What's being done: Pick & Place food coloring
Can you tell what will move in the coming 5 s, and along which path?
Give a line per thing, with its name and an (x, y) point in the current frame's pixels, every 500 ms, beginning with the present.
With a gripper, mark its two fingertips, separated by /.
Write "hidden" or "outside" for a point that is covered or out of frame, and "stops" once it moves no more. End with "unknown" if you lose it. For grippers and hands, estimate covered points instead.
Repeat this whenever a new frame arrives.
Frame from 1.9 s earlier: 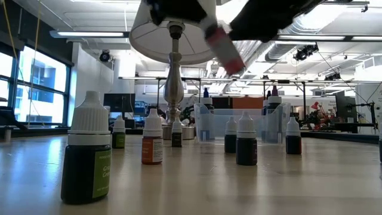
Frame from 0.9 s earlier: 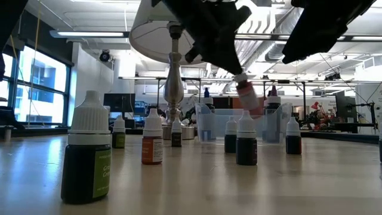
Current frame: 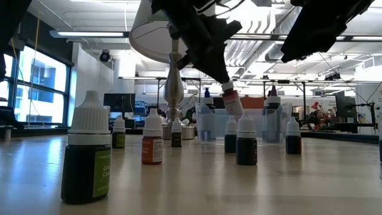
large pink food coloring bottle: (232, 101) (220, 113) (216, 114) (213, 116) (213, 116) (208, 116) stops
robot's left gripper: (224, 83)/(225, 82) (222, 84)/(225, 83) (231, 62)/(234, 59) outside outside outside stops
robot's right gripper: (282, 52)/(281, 60) (282, 51)/(281, 59) (275, 50)/(276, 57) (267, 67)/(269, 71) (229, 87)/(230, 88) (218, 118)/(218, 118) (220, 113)/(220, 113) (244, 71)/(244, 71) (256, 74)/(256, 74) (259, 85)/(260, 86) (263, 100)/(264, 101)

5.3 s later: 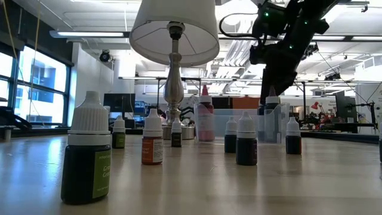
large black-tipped bottle: (265, 117) (240, 115) (223, 115) (212, 117) stops
large purple-tipped bottle: (272, 116) (273, 116) (273, 116) (273, 116) (273, 116) (273, 116) (272, 116) (273, 116) (273, 116) (262, 115) (233, 113)
robot's right gripper: (263, 105)/(264, 106) (241, 93)/(242, 95) (220, 102)/(222, 103) (215, 98)/(218, 100) (216, 79)/(218, 83) (276, 86)/(274, 87) (273, 87)/(272, 87) (260, 83)/(257, 83) (272, 100)/(269, 102) (271, 105)/(269, 107) (219, 77)/(220, 81)

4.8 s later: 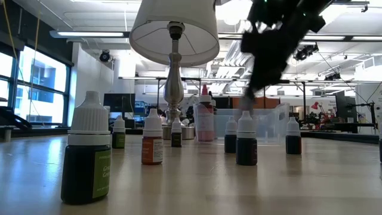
large pink food coloring bottle: (205, 116) (188, 115) stops
large black-tipped bottle: (210, 118) (207, 117) (203, 117) stops
large purple-tipped bottle: (246, 112) (214, 115) (220, 117) (215, 117) stops
clear plastic bin: (241, 125) (227, 123) (222, 123) stops
small green-label bottle: (119, 133) (119, 133) (119, 133) (119, 133) (119, 133) (119, 133) (119, 133) (119, 133) (119, 133) (119, 133) (136, 126)
robot's left gripper: outside outside outside outside outside (80, 5)/(78, 1) (118, 47)/(115, 42) (121, 100)/(119, 98) (125, 102)/(119, 98) (125, 127)/(121, 126) (121, 128)/(119, 127)
robot's right gripper: (246, 92)/(247, 95) (217, 97)/(219, 99) (222, 104)/(225, 106) (218, 102)/(222, 103) (233, 54)/(232, 59) (262, 22)/(257, 33) (247, 54)/(244, 61) (234, 49)/(232, 55) stops

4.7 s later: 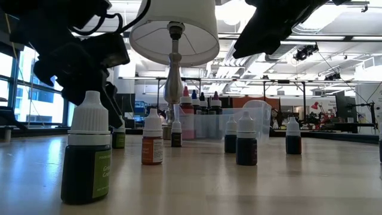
clear plastic bin: (223, 123) (223, 123) (223, 123) (223, 123) (223, 123) (220, 123) (215, 123) stops
small green-label bottle: (119, 133) (148, 122) (176, 110) (205, 99) (207, 103) (207, 110) (205, 122) (203, 129) stops
robot's left gripper: (124, 127)/(119, 126) (129, 124)/(129, 124) (183, 54)/(183, 53) (206, 93)/(207, 92) (210, 96)/(211, 95) (202, 110)/(203, 109) (199, 123)/(201, 122) (199, 122)/(204, 121) (198, 79)/(201, 74) (133, 36)/(128, 27) (92, 30)/(88, 25)
robot's right gripper: (234, 49)/(233, 56) (234, 49)/(233, 56) (234, 49)/(233, 56) (233, 48)/(232, 55) (231, 45)/(230, 52) (230, 44)/(229, 51) (229, 41)/(228, 49) (229, 41)/(228, 49) (229, 41)/(228, 49) (229, 41)/(228, 49) (211, 11)/(213, 22)

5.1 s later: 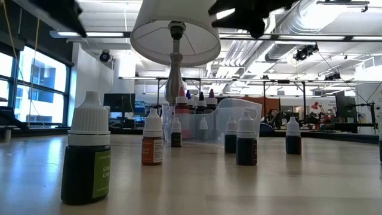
small dark-label bottle: (177, 133) (177, 133) (177, 133) (178, 129) (187, 107) (195, 86) (210, 115) (212, 127) hidden hidden hidden
robot's left gripper: (86, 36)/(81, 31) (71, 73)/(62, 69) (76, 69)/(67, 65) (76, 70)/(68, 65) (74, 70)/(66, 65) (74, 70)/(66, 65) (75, 70)/(66, 65) (75, 69)/(66, 65) (75, 69)/(66, 65) (76, 68)/(68, 63) (76, 67)/(68, 63)
robot's right gripper: (208, 15)/(211, 25) (198, 52)/(204, 56) (163, 92)/(169, 97) (167, 122)/(173, 123) (171, 130)/(175, 130) (183, 82)/(185, 83) (203, 109)/(205, 109) (210, 121)/(212, 122) (203, 110)/(206, 112) (187, 63)/(188, 68) (161, 68)/(160, 80)

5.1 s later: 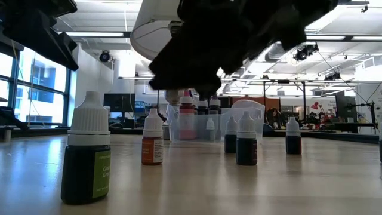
small orange bottle: (152, 139) (154, 139) (153, 136) (155, 129) (183, 110) (197, 109) (195, 120) (195, 121) (195, 121) (196, 124) (198, 128)
robot's right gripper: (150, 70)/(149, 83) (147, 121)/(146, 128) (149, 129)/(147, 135) (138, 110)/(138, 114) (182, 79)/(184, 80) (196, 103)/(198, 103) (192, 112)/(195, 112) (192, 114)/(195, 113) (192, 114)/(195, 114) (194, 115)/(197, 115) (194, 120)/(198, 120)

